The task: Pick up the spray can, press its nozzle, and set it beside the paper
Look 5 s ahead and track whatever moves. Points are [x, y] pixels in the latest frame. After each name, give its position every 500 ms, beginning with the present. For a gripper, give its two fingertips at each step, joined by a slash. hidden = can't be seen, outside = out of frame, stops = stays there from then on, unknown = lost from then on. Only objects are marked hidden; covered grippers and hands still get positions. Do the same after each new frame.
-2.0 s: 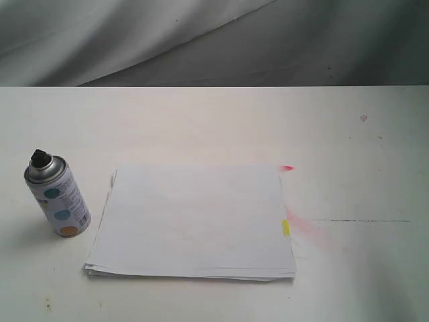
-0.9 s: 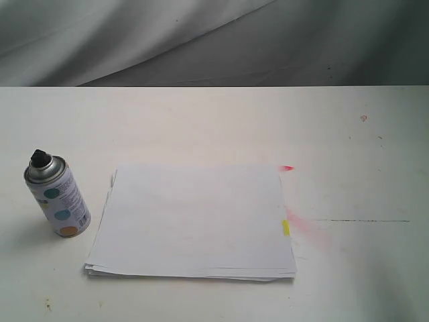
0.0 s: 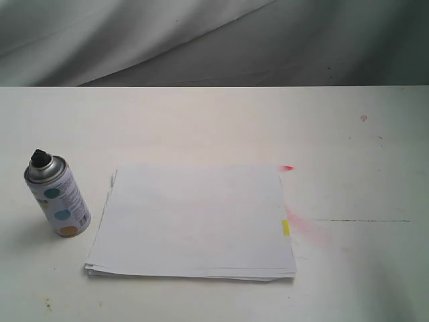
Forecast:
robot's left gripper: outside outside [37, 261]/[37, 261] [41, 218]/[41, 218] [30, 218]/[60, 220] [21, 217]/[71, 216] [21, 204]/[71, 203] [40, 192]/[88, 193] [54, 187]/[99, 188] [49, 186]/[92, 185] [47, 186]/[86, 184]

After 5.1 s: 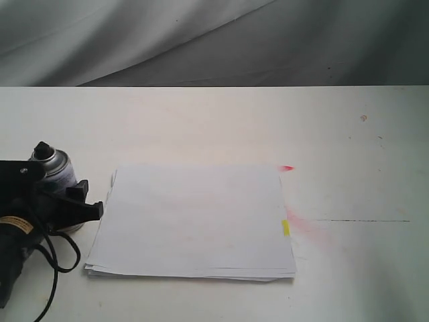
spray can with colored dots: [59, 188] [82, 140] [101, 106] [109, 86] [122, 129] [134, 155] [139, 151] [143, 147] stops
robot's left gripper: [47, 184]/[86, 184] [76, 109]/[115, 126] [101, 101]/[135, 127] [107, 71]/[136, 107] [129, 108]/[150, 147] [134, 125]/[151, 162] [143, 132]/[155, 169] [141, 130]/[153, 166] stops

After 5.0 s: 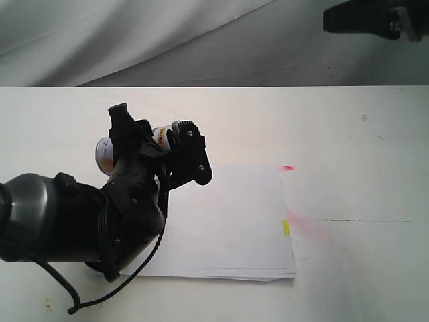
spray can with colored dots: [144, 146] [144, 146] [144, 146] [144, 146] [142, 147] [139, 148] [136, 150] [134, 150] [135, 148] [142, 148] [111, 122]
robot's left gripper: [141, 129]/[155, 165] [141, 129]/[155, 165] [141, 129]/[155, 165] [141, 129]/[155, 165] [141, 129]/[155, 165] [141, 129]/[155, 165] [132, 133]/[147, 168] [131, 133]/[147, 168] [131, 132]/[146, 167] [140, 130]/[154, 166] [122, 122]/[149, 152]
robot's right gripper: outside [380, 103]/[380, 103] [332, 119]/[332, 119] [321, 139]/[321, 139] [323, 132]/[323, 132] [322, 126]/[322, 126] [302, 130]/[302, 130] [302, 129]/[302, 129] [303, 127]/[303, 127] [328, 110]/[328, 110] [328, 109]/[328, 109]

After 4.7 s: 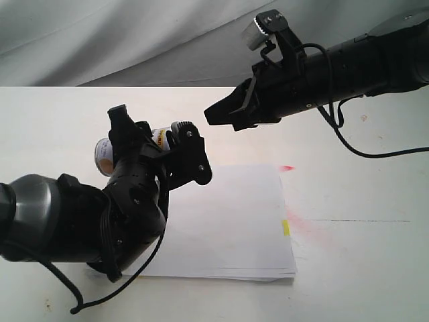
spray can with colored dots: [143, 148] [89, 105] [36, 63] [18, 83] [20, 108] [15, 100] [6, 85] [6, 85] [19, 105] [40, 142] [50, 162]
robot's left gripper: [140, 130]/[154, 166] [81, 89]/[120, 111] [10, 31]/[56, 32] [9, 92]/[52, 90] [7, 111]/[51, 109] [7, 111]/[50, 109] [2, 103]/[46, 101] outside/[14, 24] [17, 101]/[56, 103] [36, 139]/[71, 140] [43, 161]/[77, 162]
robot's right gripper: [328, 111]/[328, 111] [332, 100]/[332, 100] [330, 99]/[330, 99] [412, 45]/[412, 45] outside outside stops

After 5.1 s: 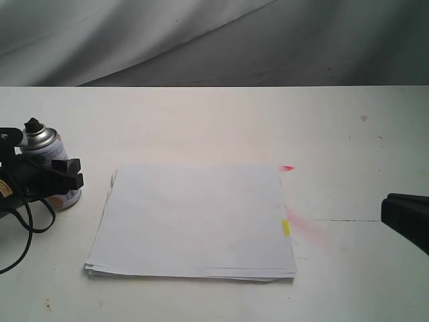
robot's left gripper: [43, 160]/[77, 161] [37, 162]/[71, 160] [33, 160]/[74, 157] [18, 123]/[64, 124] outside outside outside outside outside outside outside

